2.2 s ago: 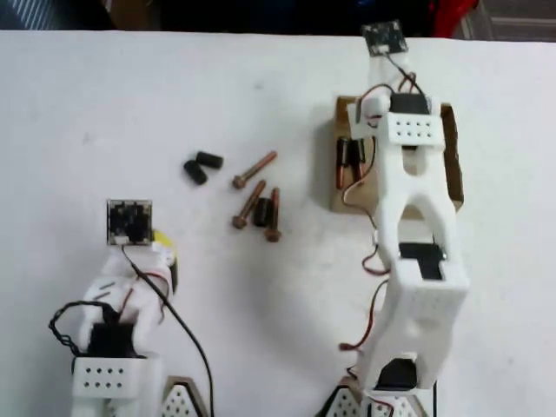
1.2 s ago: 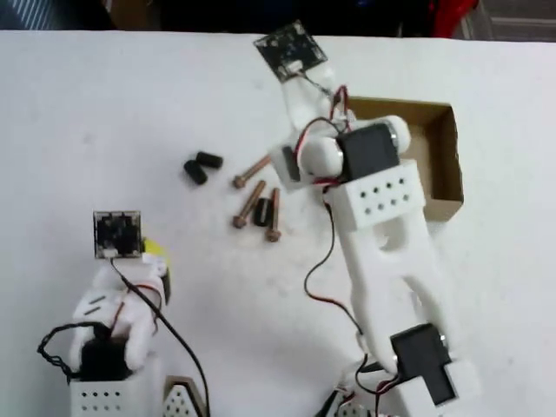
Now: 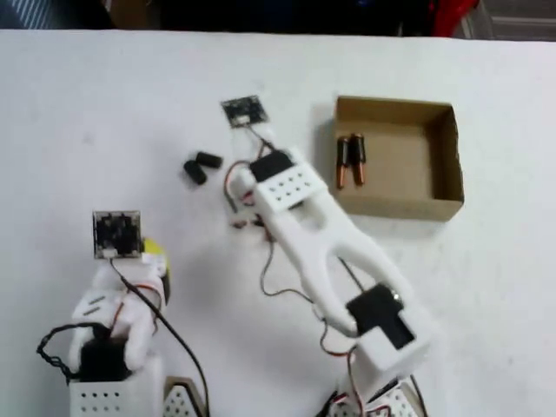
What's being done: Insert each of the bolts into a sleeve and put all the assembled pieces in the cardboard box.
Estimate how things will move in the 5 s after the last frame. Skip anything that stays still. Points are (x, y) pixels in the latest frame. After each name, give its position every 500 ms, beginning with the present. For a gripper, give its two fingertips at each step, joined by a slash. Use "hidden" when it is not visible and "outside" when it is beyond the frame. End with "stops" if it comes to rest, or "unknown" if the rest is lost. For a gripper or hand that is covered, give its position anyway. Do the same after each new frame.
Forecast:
black sleeve: (262, 212) (262, 212) (262, 213) (262, 213) (267, 210) (282, 196) (300, 208) (318, 220) (323, 217) (320, 202) (301, 204)
copper bolt: (274, 215) hidden hidden hidden (287, 215) stops
left gripper: (137, 236)/(144, 236) (138, 237)/(145, 237) (138, 238)/(145, 238) (138, 239)/(145, 239) (138, 239)/(145, 239) (138, 239)/(145, 239) (138, 239)/(145, 239) (138, 239)/(145, 239) (141, 242)/(148, 242) (145, 247)/(152, 247) (146, 248)/(153, 248)
right gripper: (255, 208)/(277, 200) (254, 211)/(277, 204) (253, 213)/(278, 209) (253, 215)/(277, 212) (260, 212)/(276, 210) (273, 199)/(290, 196) (290, 211)/(309, 206) (306, 223)/(327, 216) (311, 218)/(333, 211) (308, 203)/(331, 196) (289, 205)/(311, 196)

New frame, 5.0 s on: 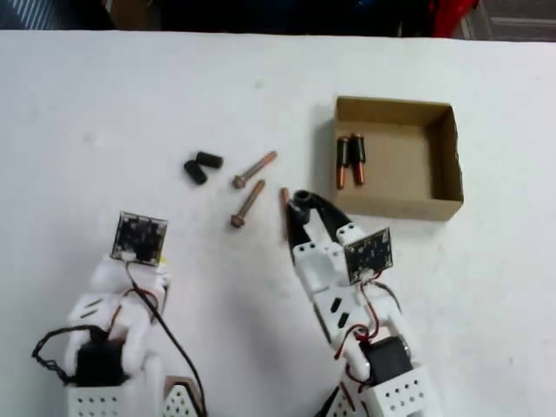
black sleeve: (301, 204) (302, 195) (310, 192) (317, 190) (320, 189) (322, 189) stops
copper bolt: (248, 204) (248, 204) (248, 204) (248, 204) (248, 204) (248, 204) (248, 204) (248, 204) (234, 195) (219, 198) (215, 204)
left gripper: (146, 248)/(153, 248) (129, 222)/(136, 223) (166, 205)/(177, 210) (203, 188)/(217, 197) (224, 177)/(242, 190) (231, 187)/(246, 200) (238, 197)/(250, 211) (241, 202)/(249, 214) (226, 195)/(232, 204) (209, 199)/(214, 208) (202, 206)/(207, 214)
right gripper: (289, 205)/(311, 196) (291, 194)/(314, 186) (298, 191)/(321, 183) (306, 188)/(328, 181) (309, 187)/(331, 180) (311, 187)/(333, 180) stops

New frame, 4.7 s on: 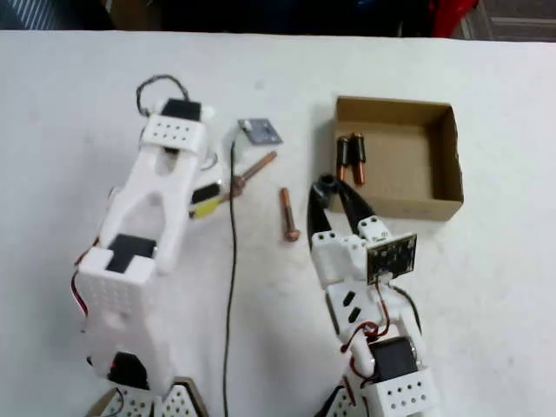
copper bolt: (215, 202) (215, 206) (215, 209) (215, 213) (214, 224) (214, 227) stops
left gripper: (202, 204)/(207, 213) (202, 207)/(206, 215) (202, 210)/(206, 218) (202, 213)/(206, 221) (199, 219)/(202, 229) (197, 209)/(204, 221) (196, 195)/(208, 208) (195, 180)/(212, 195) (189, 200)/(209, 215) (182, 228)/(203, 242) (188, 228)/(214, 237)

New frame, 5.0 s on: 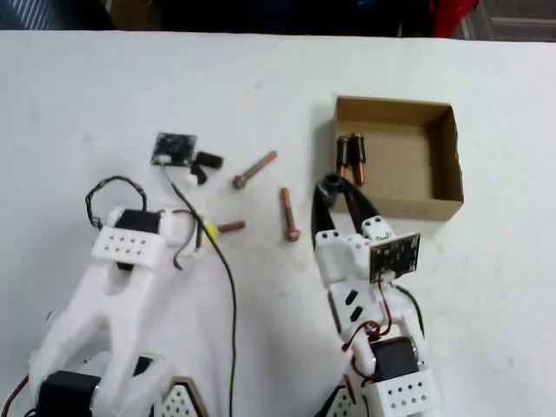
copper bolt: (215, 230) (215, 230) (215, 230) (215, 229) (214, 212) (214, 212) (214, 212) (214, 212) (211, 220) (201, 227) (189, 229)
left gripper: (188, 228)/(214, 237) (188, 229)/(214, 233) (186, 231)/(212, 237) (179, 224)/(204, 228) (173, 212)/(198, 209) (178, 208)/(203, 200) (199, 212)/(223, 203) (199, 216)/(221, 196) (197, 216)/(213, 202) (191, 215)/(203, 210) (182, 215)/(194, 213)

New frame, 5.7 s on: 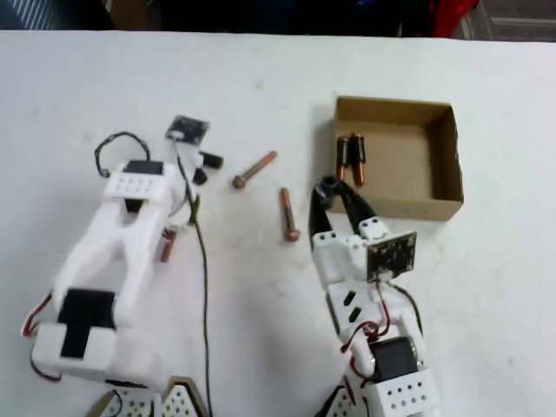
black sleeve: (327, 190) (303, 197) (280, 205) (256, 212) stops
copper bolt: (171, 233) (158, 196) (144, 159) (131, 123) (202, 126) (236, 134) (234, 151) (238, 157) (242, 163) (243, 166) (246, 172)
left gripper: (170, 215)/(181, 217) (156, 185)/(167, 186) (142, 155)/(153, 155) (128, 125)/(139, 124) (199, 126)/(211, 128) (232, 132)/(248, 136) (228, 148)/(247, 151) (232, 154)/(250, 157) (236, 159)/(253, 163) (237, 162)/(255, 166) (240, 168)/(258, 172)
right gripper: (314, 189)/(338, 182) (291, 197)/(314, 189) (268, 205)/(290, 195) (245, 214)/(266, 202) (245, 214)/(266, 202) stops

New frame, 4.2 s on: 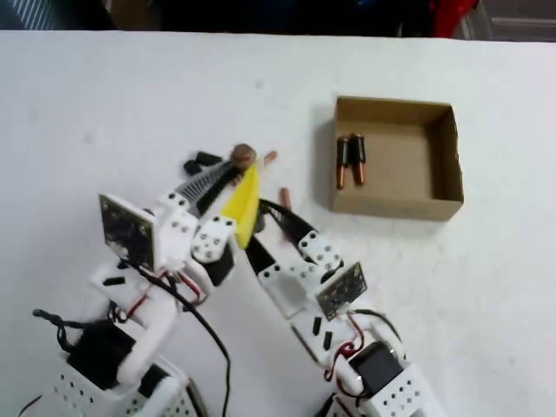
black sleeve: (254, 215) (254, 215) (254, 215) (251, 217) (251, 219) (251, 218) (251, 218) (257, 218) (291, 205) (337, 195) (350, 176)
copper bolt: (243, 166) (243, 167) (248, 175) (246, 195) (247, 203) (248, 205) (251, 213) (257, 214) (291, 201) (338, 193) (351, 178)
left gripper: (237, 162)/(255, 165) (237, 162)/(255, 166) (242, 171)/(260, 176) (239, 192)/(256, 197) (240, 199)/(258, 205) (241, 195)/(260, 203) (233, 195)/(274, 215) (203, 183)/(230, 196) (124, 192)/(128, 194) (101, 215)/(106, 216) (118, 224)/(124, 225)
right gripper: (242, 217)/(263, 203) (242, 217)/(263, 203) (242, 218)/(263, 204) (240, 220)/(261, 205) (240, 222)/(262, 208) (240, 221)/(262, 206) (240, 221)/(262, 206) (246, 220)/(268, 205) (279, 204)/(303, 193) (325, 194)/(349, 188) (340, 176)/(362, 172)

